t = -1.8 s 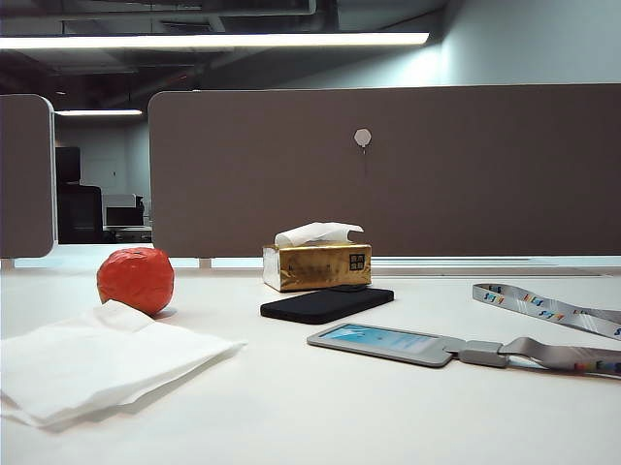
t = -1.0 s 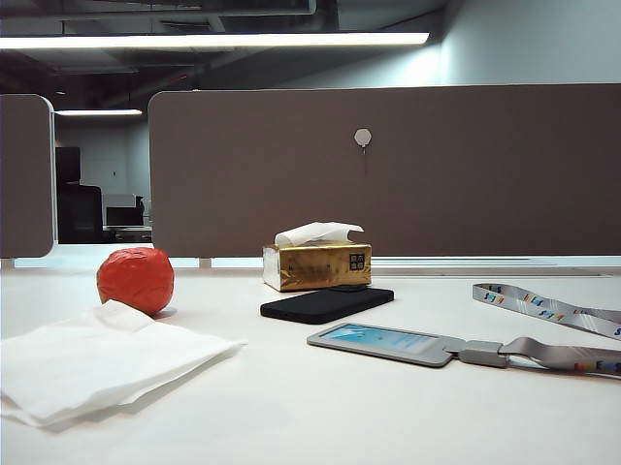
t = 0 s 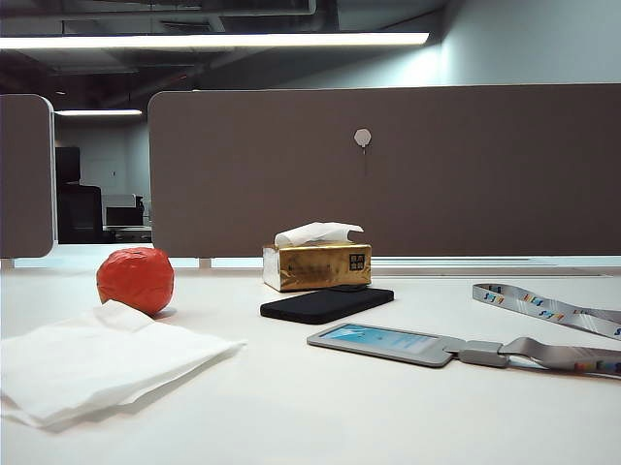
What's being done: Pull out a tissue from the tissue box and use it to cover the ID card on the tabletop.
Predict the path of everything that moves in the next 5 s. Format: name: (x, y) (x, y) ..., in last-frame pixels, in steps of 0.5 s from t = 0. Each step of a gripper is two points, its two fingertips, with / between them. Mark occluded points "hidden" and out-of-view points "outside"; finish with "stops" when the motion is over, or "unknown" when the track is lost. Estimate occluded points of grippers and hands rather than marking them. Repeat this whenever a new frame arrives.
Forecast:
robot's right gripper: outside outside outside (370, 96)/(372, 95) (367, 164)/(372, 162) (349, 200)/(373, 202) (342, 218)/(367, 222) (348, 222)/(360, 224) (343, 223)/(371, 227) (341, 227)/(359, 230) (343, 220)/(345, 220)

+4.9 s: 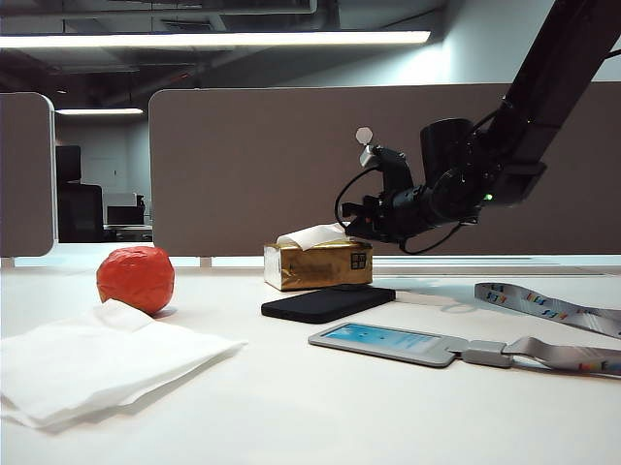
white tissue: (315, 236) (332, 186) (338, 166) (339, 198) (339, 272) (355, 304) (377, 312) (393, 324) (400, 329) (399, 335) (398, 339)
gold tissue box: (317, 266) (329, 265) stops
robot's right gripper: (347, 231)/(349, 232) (343, 135)/(345, 135) (339, 77)/(341, 78) (360, 106)/(363, 108) (374, 214)/(376, 216) (417, 246)/(420, 248) (449, 264)/(452, 265) (475, 274)/(492, 280) (448, 234)/(483, 252) (431, 72)/(462, 108) (438, 11)/(466, 55)

